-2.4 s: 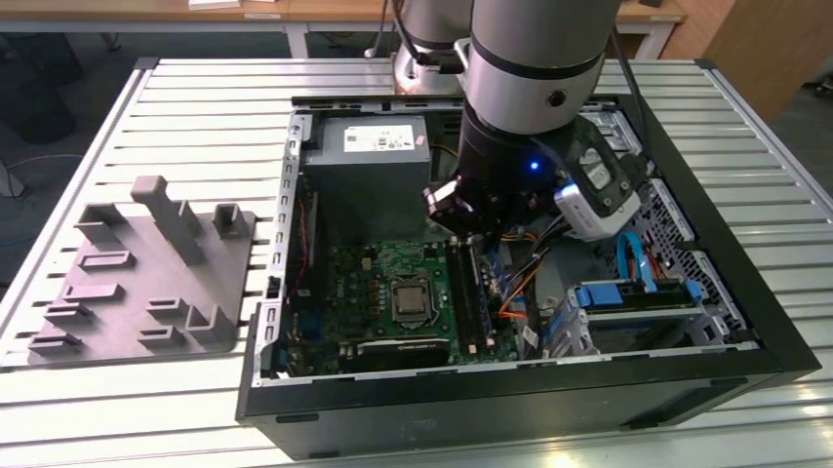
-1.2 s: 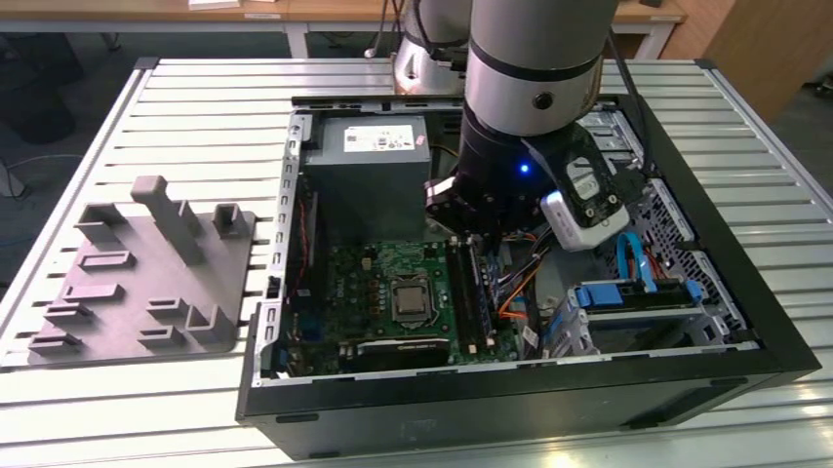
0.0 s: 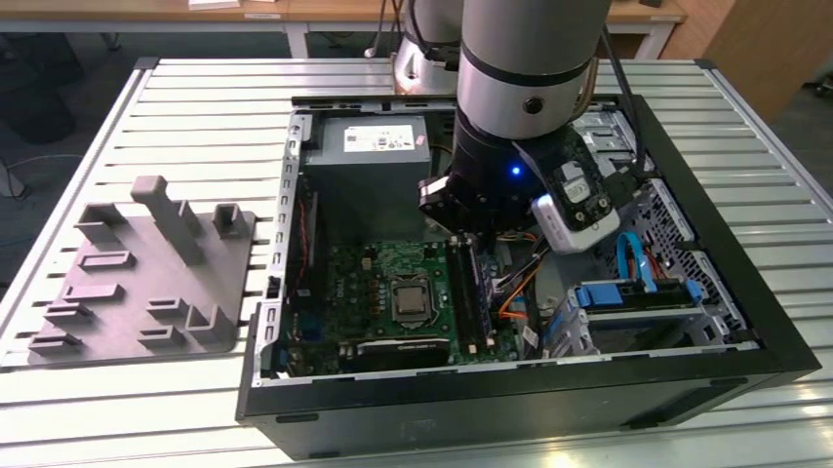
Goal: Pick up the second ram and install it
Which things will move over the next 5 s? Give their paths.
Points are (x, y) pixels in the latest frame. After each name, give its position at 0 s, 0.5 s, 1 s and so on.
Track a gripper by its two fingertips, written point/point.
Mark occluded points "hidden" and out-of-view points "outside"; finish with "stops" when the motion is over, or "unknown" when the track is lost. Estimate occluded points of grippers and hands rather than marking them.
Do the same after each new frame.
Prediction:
blue RAM stick: (480, 252) (480, 252) (478, 253) (474, 255) (474, 259) (473, 264) stops
gripper: (491, 250)/(487, 250) (490, 250)/(487, 250) (482, 252)/(478, 252) (482, 252)/(478, 252) (481, 257)/(477, 257) (480, 260)/(476, 260) stops

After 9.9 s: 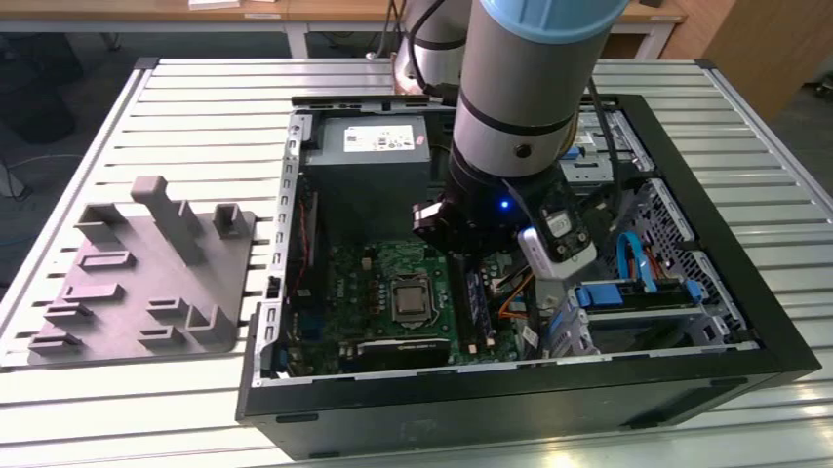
blue RAM stick: (472, 279) (472, 279) (472, 281) (472, 281) (472, 282) (469, 298) stops
gripper: (478, 269)/(475, 270) (478, 270)/(474, 270) (478, 271)/(474, 271) (478, 271)/(474, 271) (478, 272)/(474, 272) (475, 286)/(471, 286) stops

